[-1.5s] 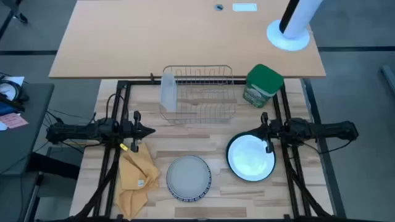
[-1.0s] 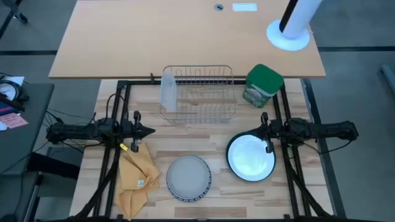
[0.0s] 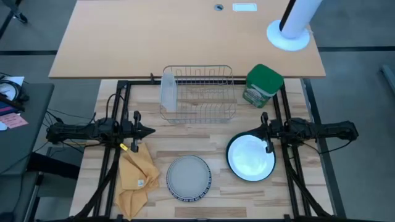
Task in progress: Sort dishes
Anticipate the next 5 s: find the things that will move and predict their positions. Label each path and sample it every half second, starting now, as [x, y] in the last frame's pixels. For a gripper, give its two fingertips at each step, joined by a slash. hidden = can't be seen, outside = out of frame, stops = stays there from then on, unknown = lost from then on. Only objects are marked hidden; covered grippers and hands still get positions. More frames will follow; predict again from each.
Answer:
robot's left gripper: [156, 132]/[156, 132] [156, 132]/[156, 132] [156, 132]/[156, 132] [156, 132]/[156, 132] [150, 125]/[150, 125] [133, 96]/[133, 96] [151, 115]/[151, 115] [162, 123]/[162, 123] [160, 120]/[160, 120] [160, 120]/[160, 120] [173, 126]/[173, 126]
robot's right gripper: [247, 133]/[247, 133] [247, 133]/[247, 133] [247, 133]/[247, 133] [247, 133]/[247, 133] [247, 133]/[247, 133] [247, 133]/[247, 133] [247, 133]/[247, 133] [248, 131]/[248, 131] [297, 99]/[297, 99] [251, 129]/[251, 129] [234, 145]/[234, 145]

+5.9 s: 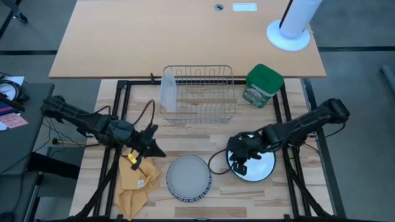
robot's left gripper: [165, 157]/[165, 157] [169, 166]/[169, 166] [171, 168]/[171, 168] [171, 167]/[171, 167] [173, 163]/[173, 163] [173, 162]/[173, 162] [173, 162]/[173, 162] [174, 162]/[174, 162] [174, 162]/[174, 162] [174, 161]/[174, 161] [176, 156]/[176, 156]
robot's right gripper: [230, 160]/[230, 160] [220, 169]/[220, 169] [213, 166]/[213, 166] [212, 168]/[212, 168] [210, 172]/[210, 172] [210, 175]/[210, 175] stops

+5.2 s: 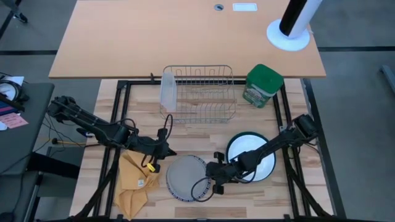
robot's left gripper: [176, 154]/[176, 154] [173, 162]/[173, 162] [170, 171]/[170, 171] [172, 173]/[172, 173] [170, 165]/[170, 165] stops

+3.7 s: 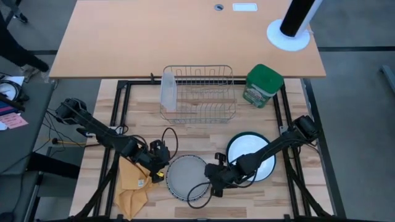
robot's left gripper: [168, 164]/[168, 164] [168, 164]/[168, 164] [168, 164]/[168, 164] [170, 164]/[170, 164] [171, 164]/[171, 164] [188, 153]/[188, 153] [189, 145]/[189, 145] [188, 148]/[188, 148] [184, 155]/[184, 155] [174, 158]/[174, 158] [166, 175]/[166, 177]

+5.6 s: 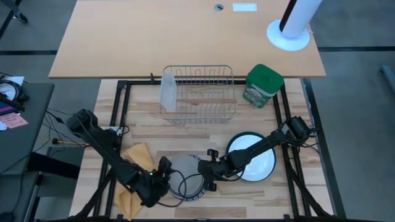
gray plate: [185, 175] [185, 175] [186, 176] [187, 173] [186, 164] [174, 130] [167, 93] [173, 87] [178, 82] [180, 79] [184, 79]
robot's left gripper: [175, 171]/[171, 178] [176, 171]/[173, 174] [176, 175]/[175, 177] [177, 173]/[176, 174] [174, 169]/[174, 171] [166, 138]/[166, 140] [164, 100]/[166, 101] [176, 96]/[177, 97] [178, 97]/[180, 98] [180, 93]/[181, 94] [187, 90]/[189, 90]
robot's right gripper: [202, 172]/[202, 172] [201, 170]/[201, 170] [201, 169]/[201, 169] [211, 149]/[211, 149] [223, 142]/[223, 142] [221, 142]/[221, 142] [222, 129]/[222, 129] [230, 122]/[230, 122] [230, 122]/[230, 122] [228, 120]/[228, 120] [233, 121]/[233, 121]

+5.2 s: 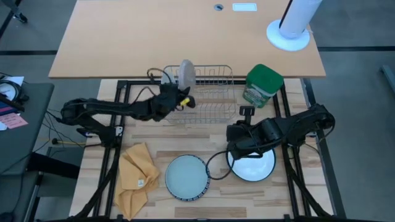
gray plate: [186, 80] [188, 82] [185, 85] [185, 88] [185, 91] [184, 91] [185, 91] [187, 94] [189, 95] [192, 96] [193, 96]
robot's left gripper: [189, 86]/[190, 86] [187, 86]/[189, 87] [184, 89]/[185, 90] [184, 93]/[185, 93] [184, 95]/[186, 96] [184, 94]/[185, 95] [186, 94]/[188, 95] [190, 98]/[192, 99] [190, 99]/[194, 100] [196, 99]/[199, 101] [190, 101]/[193, 104]

